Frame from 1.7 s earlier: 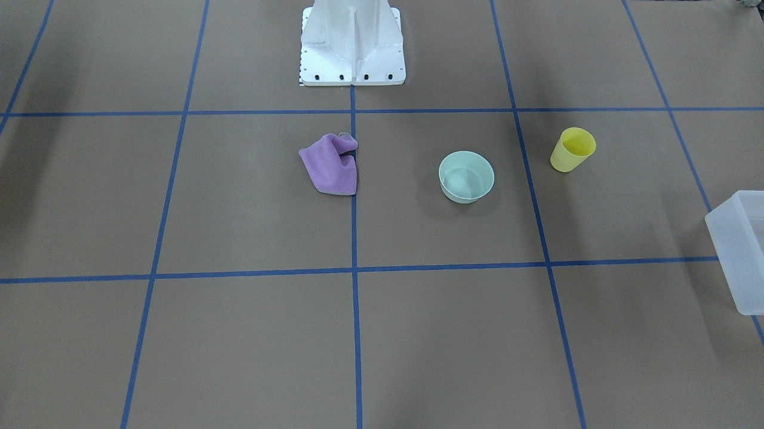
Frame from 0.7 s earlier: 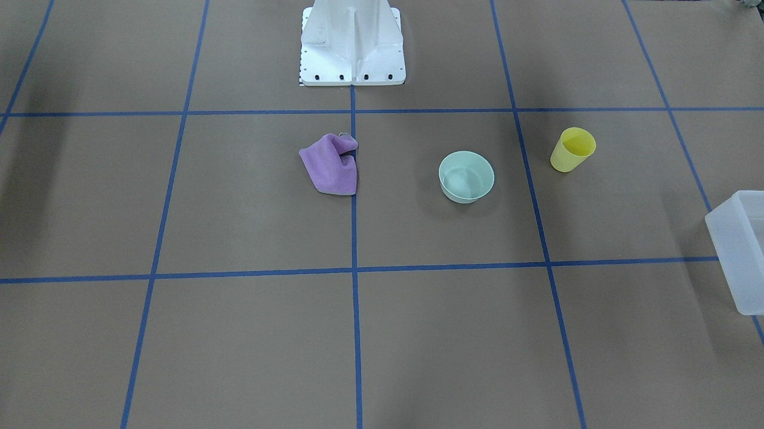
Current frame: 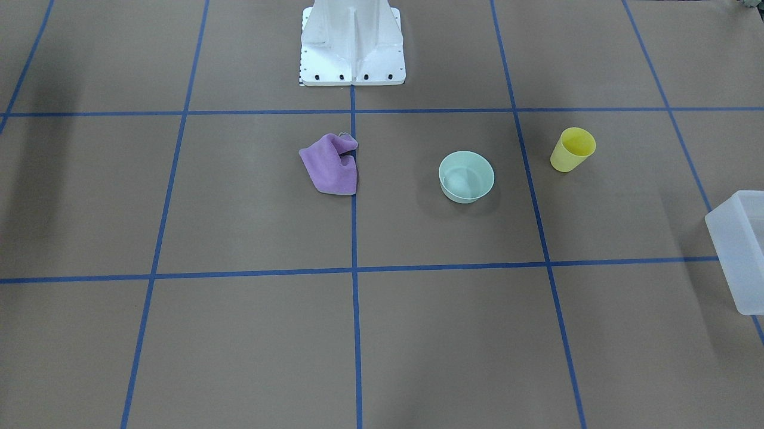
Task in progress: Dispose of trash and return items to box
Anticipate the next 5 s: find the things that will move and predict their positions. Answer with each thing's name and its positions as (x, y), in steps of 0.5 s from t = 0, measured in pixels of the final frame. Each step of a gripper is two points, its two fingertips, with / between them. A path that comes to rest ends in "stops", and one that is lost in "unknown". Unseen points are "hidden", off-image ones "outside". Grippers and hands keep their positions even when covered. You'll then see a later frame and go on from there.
yellow cup: (573, 149) (573, 149) (573, 149) (573, 149) (573, 149) (573, 149) (577, 143) (621, 149) (704, 167) hidden hidden
left gripper: outside outside outside outside outside outside outside outside (0, 156)/(37, 154) (61, 165)/(112, 164) (97, 169)/(153, 168)
right gripper: outside outside outside (591, 154)/(629, 163) (590, 151)/(616, 158) (589, 148)/(601, 153) (593, 143)/(600, 146) (640, 148)/(645, 151) (727, 163)/(733, 166) outside outside

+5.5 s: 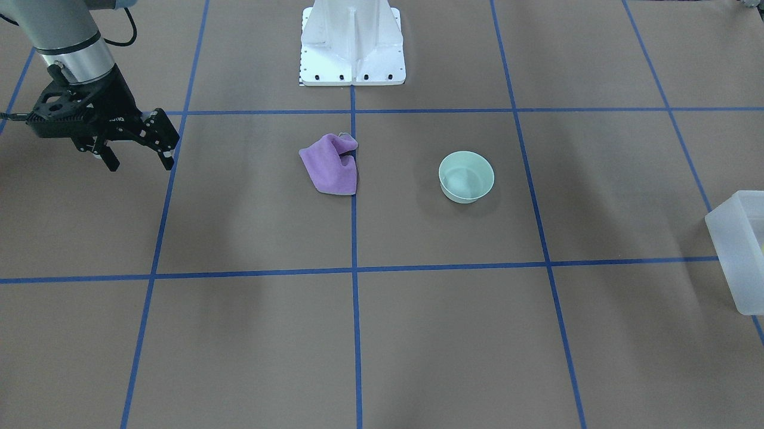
mint green bowl: (466, 176) (466, 176) (466, 176) (466, 176) (466, 176) (466, 176) (462, 176) (457, 175) (463, 175) (586, 191) (695, 205)
left gripper: (115, 169)/(170, 168) (116, 169)/(171, 168) (117, 169)/(172, 168) (118, 169)/(173, 167) (120, 169)/(175, 167) (124, 168)/(179, 166) (126, 168)/(181, 166) (126, 169)/(181, 166) (127, 169)/(182, 167) (134, 168)/(189, 165) (142, 167)/(197, 163)
right gripper: outside outside outside outside (701, 186)/(723, 194) (560, 170)/(598, 176) (500, 167)/(534, 171) (486, 171)/(506, 174) (485, 175)/(491, 178) (609, 190)/(615, 193) (720, 204)/(726, 207)

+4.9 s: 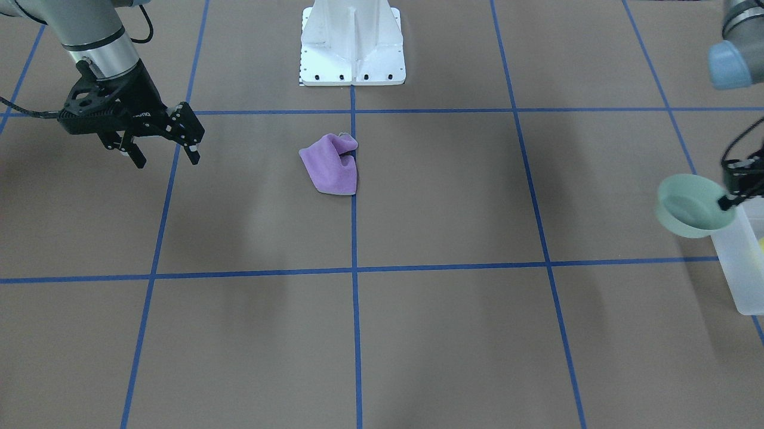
purple cloth: (331, 164) (331, 164) (331, 164) (331, 164) (331, 164) (331, 164) (331, 164) (330, 165) (329, 165) (329, 166) (315, 169)
left gripper: (141, 167)/(196, 163) (148, 166)/(203, 163) (156, 166)/(210, 163) (164, 164)/(218, 161) (173, 162)/(226, 158) (199, 149)/(251, 145) (244, 123)/(294, 123) (270, 124)/(309, 124) (291, 131)/(316, 131) (313, 138)/(324, 138) (301, 141)/(307, 141)

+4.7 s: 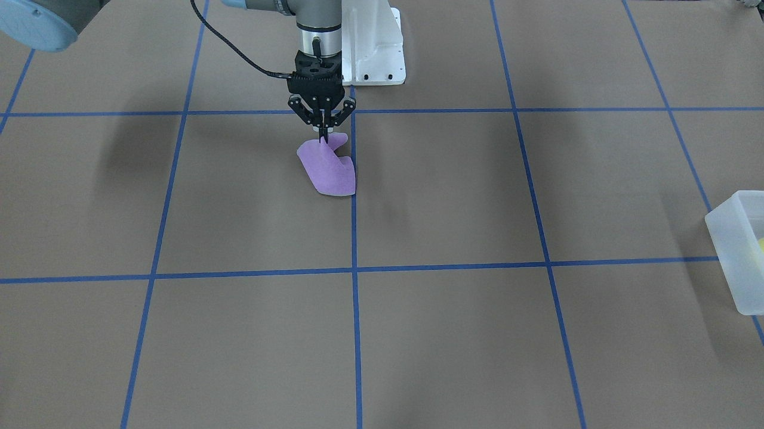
purple cloth: (328, 166) (309, 171) (191, 189) (118, 200) hidden hidden hidden hidden hidden hidden hidden
left gripper: (320, 141)/(326, 141) (292, 142)/(298, 142) (161, 160)/(167, 160) (81, 172)/(87, 172) outside outside outside outside outside outside outside

